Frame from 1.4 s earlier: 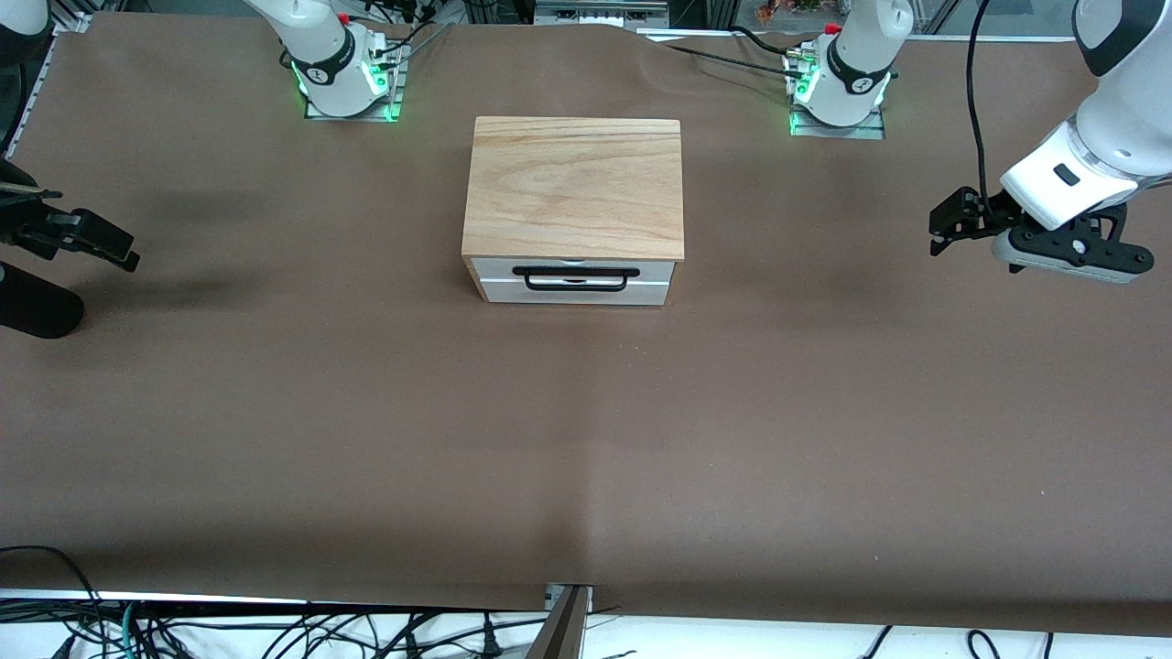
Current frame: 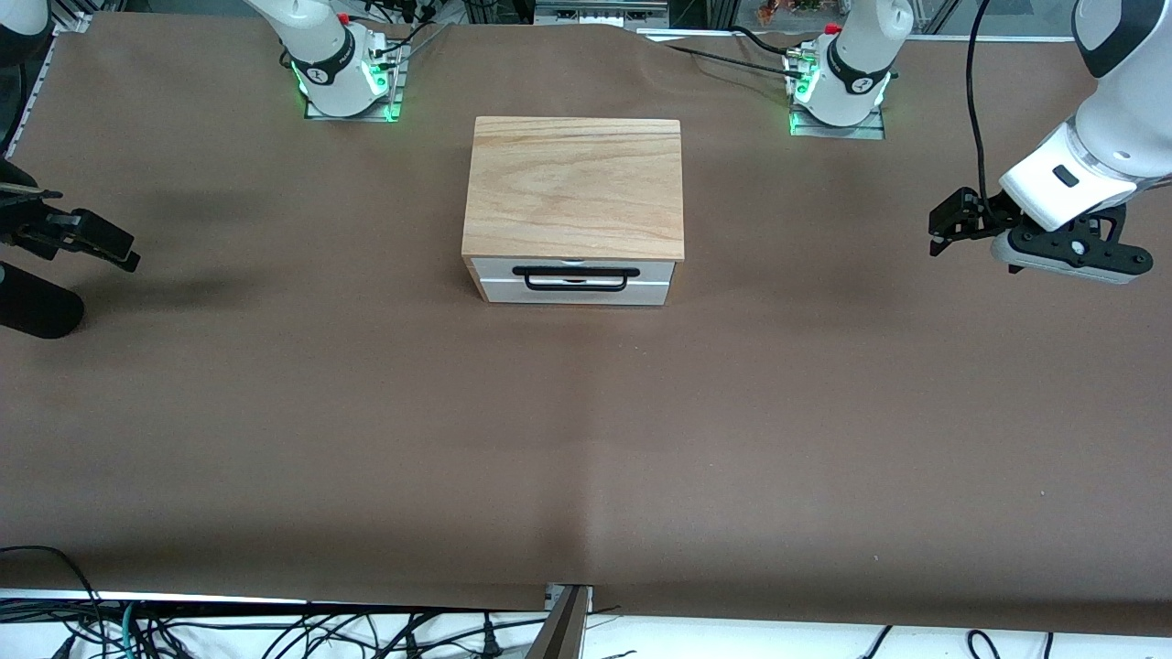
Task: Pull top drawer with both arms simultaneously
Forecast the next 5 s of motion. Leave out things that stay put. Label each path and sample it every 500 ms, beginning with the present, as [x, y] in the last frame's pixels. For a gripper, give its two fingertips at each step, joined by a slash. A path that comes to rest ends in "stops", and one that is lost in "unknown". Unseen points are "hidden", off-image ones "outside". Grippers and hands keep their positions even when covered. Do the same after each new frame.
robot's left gripper: [934, 250]/[1006, 264] [934, 249]/[1006, 264] [931, 249]/[1003, 263] [889, 251]/[951, 269] [809, 269]/[853, 287] [728, 313]/[750, 331] [671, 334]/[679, 353] [633, 309]/[639, 329] [612, 284]/[614, 300] [609, 275]/[611, 284] [609, 280]/[610, 284]
robot's right gripper: [58, 254]/[132, 265] [58, 254]/[131, 265] [59, 254]/[132, 265] [75, 259]/[146, 269] [109, 272]/[179, 279] [219, 302]/[279, 303] [305, 323]/[342, 324] [389, 336]/[403, 324] [422, 319]/[424, 302] [477, 314]/[472, 295] [509, 315]/[503, 298]

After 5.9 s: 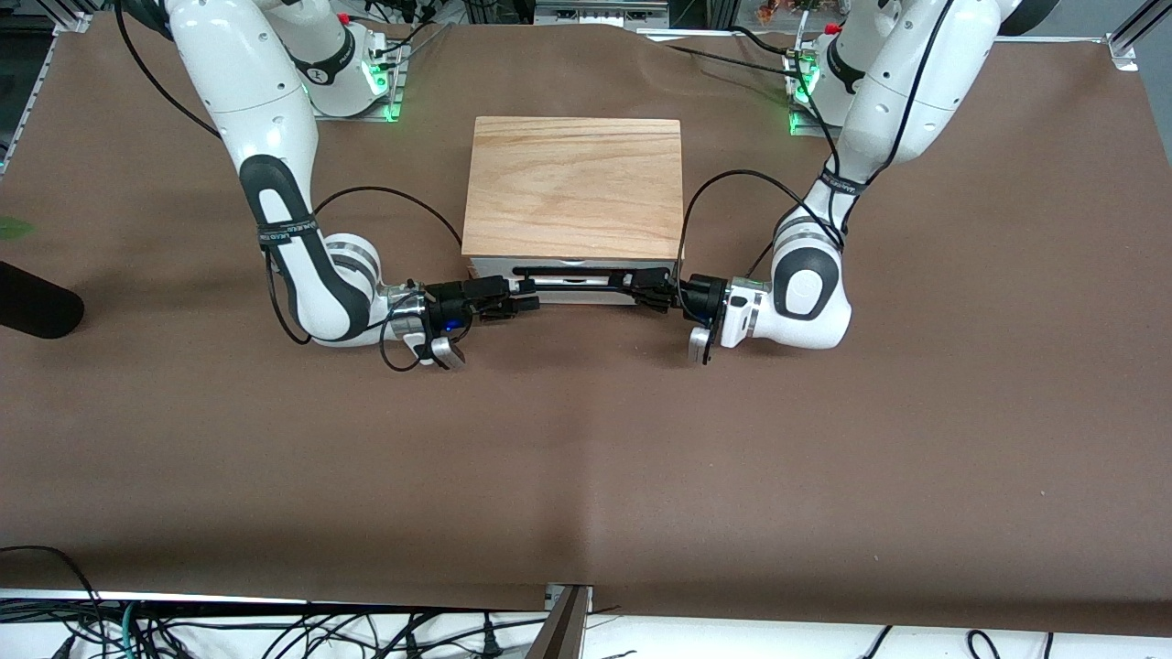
wooden drawer with white front and black handle: [573, 210] [573, 210] [573, 210] [573, 210] [573, 210] [573, 214] [572, 228] [571, 246] [570, 264] [569, 280] [569, 293]
robot's left gripper: [609, 280]/[610, 284] [609, 280]/[610, 284] [609, 280]/[610, 284] [609, 280]/[610, 284] [609, 279]/[610, 283] [608, 283]/[609, 287] [606, 298]/[607, 302] [605, 316]/[607, 320] [603, 340]/[605, 344] [602, 357]/[603, 360] [602, 366]/[604, 369]
robot's right gripper: [542, 299]/[538, 283] [542, 290]/[539, 276] [546, 286]/[544, 276] [547, 284]/[546, 276] [547, 282]/[546, 279] [546, 286]/[546, 282] [544, 301]/[544, 297] [543, 320]/[542, 316] [540, 343]/[539, 340] [539, 360]/[537, 357] [539, 371]/[539, 368]

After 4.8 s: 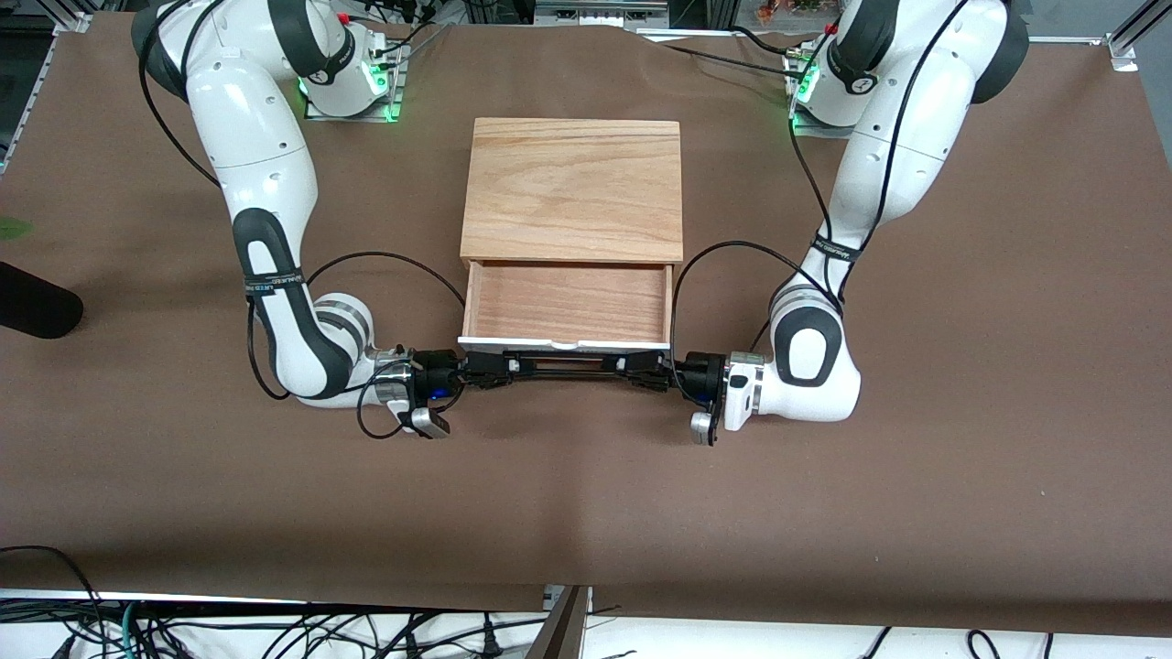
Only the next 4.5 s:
robot's left gripper: [602, 363]/[604, 367] [598, 366]/[604, 377] [611, 358]/[617, 379] [621, 366]/[630, 388] [646, 358]/[673, 383] [721, 358]/[770, 384] [830, 292]/[897, 316] [922, 278]/[995, 283] [912, 242]/[983, 246] [914, 238]/[986, 242]
robot's right gripper: [539, 368]/[538, 365] [538, 381]/[537, 379] [504, 423]/[502, 416] [468, 427]/[473, 423] [408, 427]/[430, 429] [317, 419]/[360, 418] [197, 383]/[256, 381] [46, 329]/[122, 330] [48, 278]/[126, 278] [56, 275]/[132, 276]

